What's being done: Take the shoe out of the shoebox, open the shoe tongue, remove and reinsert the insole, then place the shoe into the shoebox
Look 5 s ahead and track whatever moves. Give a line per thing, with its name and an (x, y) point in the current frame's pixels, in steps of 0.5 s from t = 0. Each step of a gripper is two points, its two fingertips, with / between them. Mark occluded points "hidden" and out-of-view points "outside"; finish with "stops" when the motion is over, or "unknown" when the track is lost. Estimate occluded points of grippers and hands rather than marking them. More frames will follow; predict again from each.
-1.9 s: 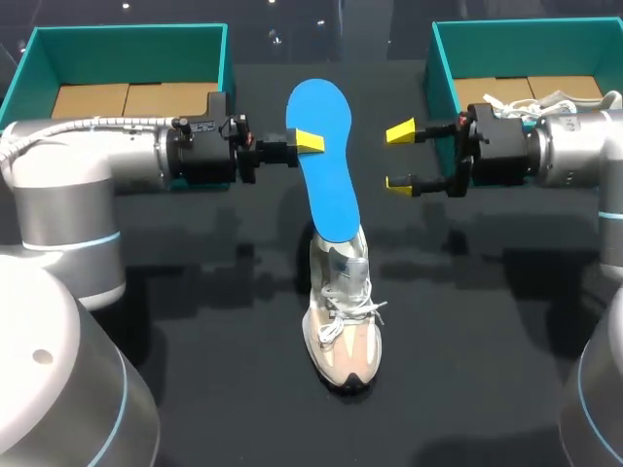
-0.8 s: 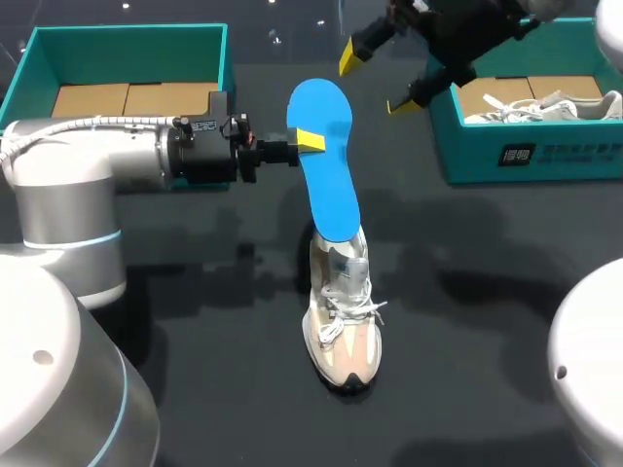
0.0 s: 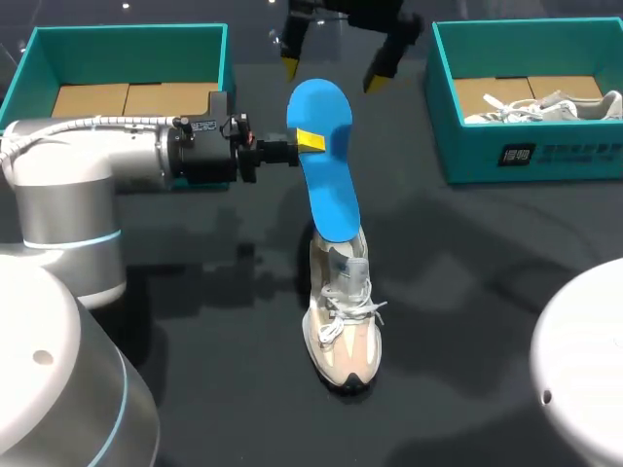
blue and black insole: (326, 157) (326, 157) (326, 157) (326, 157) (326, 157) (326, 157) (326, 157) (326, 157) (326, 157) (324, 151) (306, 113)
robot's left gripper: (323, 147)/(323, 145) (323, 147)/(323, 145) (323, 147)/(323, 145) (323, 147)/(323, 145) (323, 147)/(323, 145) (323, 147)/(323, 145) (323, 147)/(323, 145) (323, 147)/(323, 145) (323, 147)/(323, 145) (322, 143)/(322, 141) (306, 120)/(307, 120)
robot's right gripper: (289, 79)/(357, 92) (285, 92)/(355, 90) (279, 93)/(350, 89) (301, 87)/(369, 96) (345, 103)/(407, 126) (374, 114)/(423, 149) (386, 128)/(419, 169) (388, 130)/(400, 174) (393, 133)/(398, 178) stops

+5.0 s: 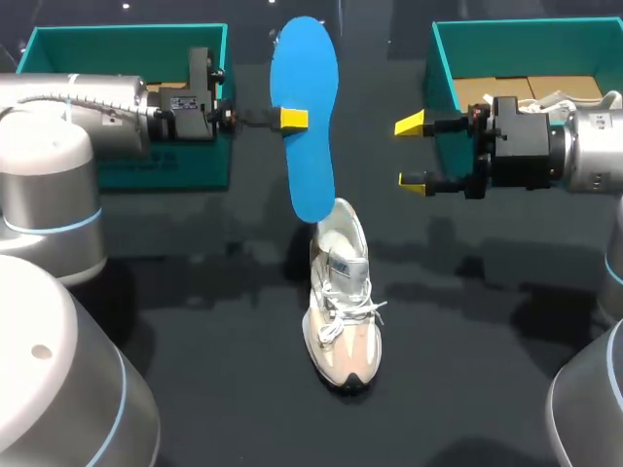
blue and black insole: (306, 113) (297, 88) (304, 78) (309, 90) (311, 109) (317, 119) (324, 125) (325, 128) (329, 133) (345, 138) (356, 138)
robot's left gripper: (306, 120)/(307, 120) (296, 106)/(296, 107) (302, 102)/(302, 105) (306, 109)/(306, 112) (309, 112)/(309, 115) (317, 113)/(317, 116) (324, 118)/(323, 121) (323, 120)/(323, 123) (328, 129)/(328, 132) (345, 130)/(344, 132) (356, 131)/(355, 133)
robot's right gripper: (394, 133)/(398, 178) (394, 133)/(397, 177) (394, 133)/(398, 177) (394, 133)/(398, 177) (394, 133)/(398, 177) (394, 132)/(398, 177) (393, 132)/(397, 177) (393, 133)/(397, 177) (392, 134)/(397, 178) (370, 138)/(375, 179) (357, 138)/(361, 169)

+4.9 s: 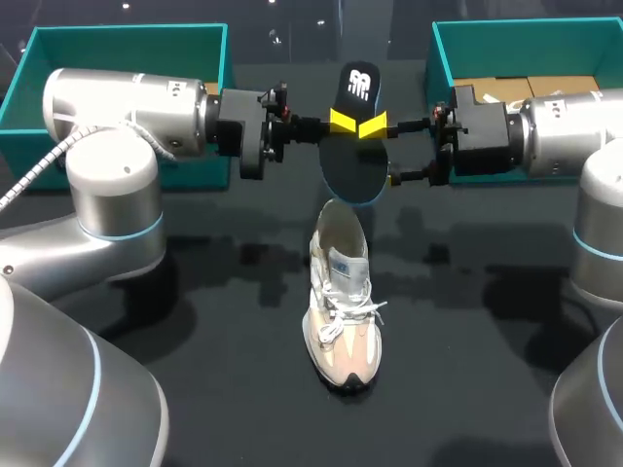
robot's left gripper: (354, 130)/(354, 133) (359, 132)/(359, 134) (360, 132)/(359, 135) (343, 130)/(339, 154) (316, 123)/(300, 173) (297, 119)/(278, 174) (274, 129)/(251, 183) (276, 133)/(249, 176) (288, 177)/(266, 215) (287, 203)/(271, 243) (288, 207)/(273, 246)
robot's right gripper: (358, 136)/(363, 170) (354, 145)/(356, 162) (355, 152)/(356, 156) (357, 150)/(357, 152) (359, 151)/(359, 153) (358, 149)/(358, 151) (355, 154)/(355, 154) (347, 151)/(348, 152) (349, 166)/(349, 167) (349, 171)/(349, 172) (347, 172)/(347, 173)

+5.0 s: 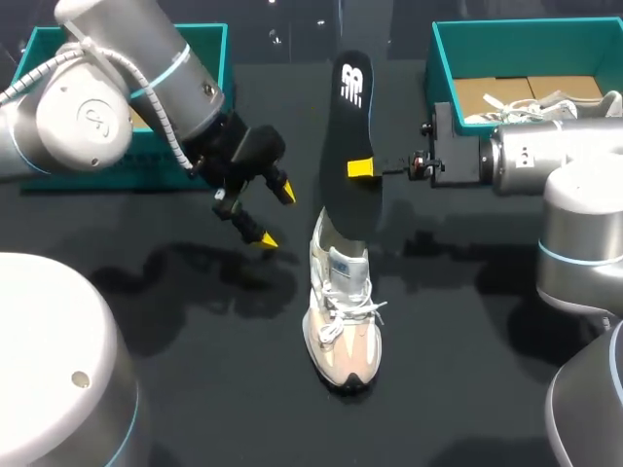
blue and black insole: (351, 150) (345, 145) (343, 142) (343, 142) (343, 145) (344, 149) (344, 154) (343, 162) (342, 167) (344, 179) (344, 193)
robot's left gripper: (288, 207)/(273, 246) (301, 219)/(289, 258) (306, 222)/(297, 261) stops
robot's right gripper: (347, 172)/(347, 173) (340, 167)/(340, 167) (337, 164)/(337, 164) (337, 163)/(337, 164) (336, 168)/(336, 168) (338, 171)/(337, 171) (338, 177)/(338, 177) (339, 185)/(338, 185) (338, 189)/(337, 189) (339, 202)/(339, 202) (339, 216)/(339, 215)

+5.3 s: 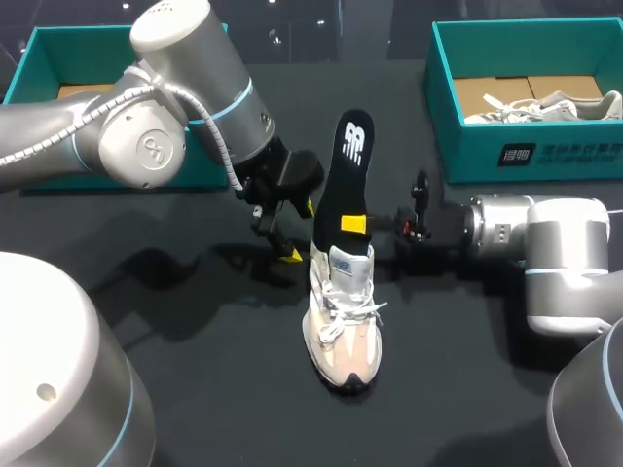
blue and black insole: (345, 201) (344, 213) (342, 219) (334, 217) (334, 215) (334, 214) (334, 213) (335, 212) (335, 214) (342, 239) (341, 246)
robot's right gripper: (340, 224)/(340, 224) (340, 241)/(340, 240) (340, 248)/(340, 248) (336, 245)/(334, 242) (333, 240)/(332, 236) (337, 236)/(336, 232) (336, 229)/(335, 225) (330, 217)/(329, 212) (325, 213)/(325, 212) (334, 239)/(334, 239) (329, 247)/(329, 246)

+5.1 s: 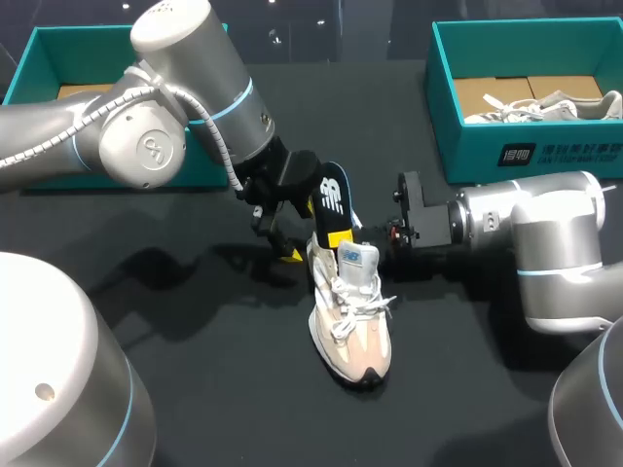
blue and black insole: (341, 246) (341, 249) (344, 259) (344, 268) (346, 276) (349, 286) (348, 285) (348, 288) stops
robot's left gripper: (307, 221)/(296, 260) (307, 221)/(296, 260) (307, 221)/(296, 260) (307, 221)/(296, 260) (307, 221)/(296, 260) (307, 221)/(296, 260) (307, 221)/(296, 260) (307, 221)/(296, 260) (307, 221)/(296, 260) (301, 215)/(289, 255) (280, 210)/(263, 249)
robot's right gripper: (328, 243)/(328, 241) (327, 225)/(328, 223) (331, 233)/(331, 233) (330, 245)/(330, 244) (327, 222)/(327, 221) (331, 243)/(331, 243) (327, 231)/(328, 229) (326, 227)/(326, 227) (330, 239)/(331, 238) (335, 224)/(337, 220) (370, 219)/(376, 217)

